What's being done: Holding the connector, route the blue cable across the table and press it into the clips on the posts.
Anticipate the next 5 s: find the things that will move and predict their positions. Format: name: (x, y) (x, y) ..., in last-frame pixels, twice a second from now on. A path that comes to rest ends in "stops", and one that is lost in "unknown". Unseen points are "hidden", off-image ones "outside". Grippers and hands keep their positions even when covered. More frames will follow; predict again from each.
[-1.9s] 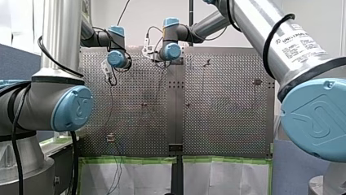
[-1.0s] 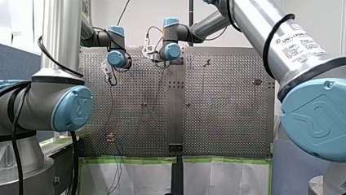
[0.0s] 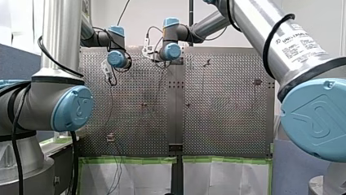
thin blue cable: (112, 110) (112, 110) (112, 110) (112, 110) (112, 110) (114, 111) (115, 112) (115, 112) (113, 115) (110, 121) (111, 128)
robot's left gripper: (128, 62) (128, 62) (128, 62) (128, 62) (128, 62) (129, 62) (133, 62) (132, 66) (129, 70) (125, 86) (126, 98)
robot's right gripper: (153, 58) (153, 58) (153, 58) (153, 58) (153, 58) (153, 59) (146, 73) (147, 68) (150, 67) (152, 74) (153, 91)

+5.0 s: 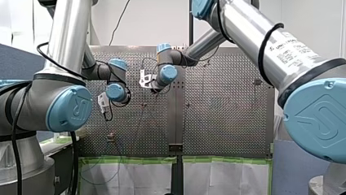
robot's left gripper: (126, 98) (129, 104) (133, 108) (132, 112) (132, 111) (129, 111) (133, 106) (142, 98) (153, 101) (155, 102) (159, 100)
robot's right gripper: (153, 91) (158, 99) (162, 103) (166, 104) (169, 103) (169, 104) (169, 104) (171, 103) (177, 101) stops

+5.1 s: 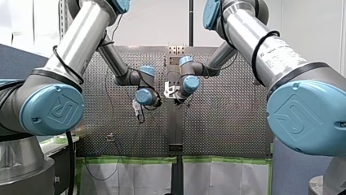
thin blue cable: (115, 129) (115, 129) (115, 129) (115, 129) (115, 122) (116, 114) (119, 108) (123, 105) (126, 103) stops
robot's left gripper: (160, 101) (159, 104) (159, 103) (158, 103) (156, 100) (156, 88) (155, 72) (156, 67) (155, 64) (154, 65) (153, 67)
robot's right gripper: (176, 101) (178, 101) (178, 101) (178, 100) (179, 88) (180, 73) (181, 63) (180, 61) (183, 59) (186, 57) (190, 59)

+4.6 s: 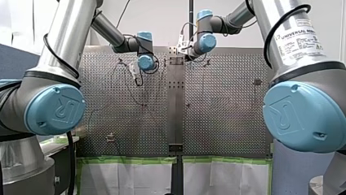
robot's left gripper: (154, 63) (154, 68) (154, 69) (155, 72) (154, 74) (155, 68) (163, 55) (170, 58) (174, 61) (176, 53) (177, 60)
robot's right gripper: (187, 57) (190, 60) (192, 61) stops

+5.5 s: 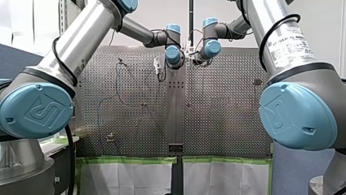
thin blue cable: (130, 105) (130, 105) (130, 105) (130, 105) (130, 105) (132, 105) (134, 104) (135, 104) (136, 106) stops
robot's left gripper: (177, 64) (175, 65) (176, 64) (175, 66) (173, 61) (170, 68) (169, 76) (170, 84) (170, 101) (170, 116) (175, 109)
robot's right gripper: (195, 61) (195, 61) (195, 61) (194, 62) (193, 67) (191, 68) (190, 74) (193, 87) (195, 95) (198, 101) (203, 102)

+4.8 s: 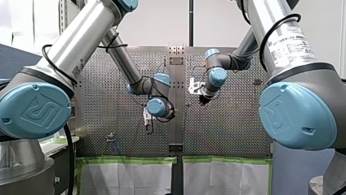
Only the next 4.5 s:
robot's left gripper: (173, 112) (177, 110) (180, 108) (178, 104) (179, 110) (180, 109) (179, 107) (188, 100) (201, 101) (203, 104)
robot's right gripper: (202, 101) (205, 102) (209, 102) (214, 102) (217, 104) (220, 103) (218, 102) (219, 101) (221, 96) (221, 97)

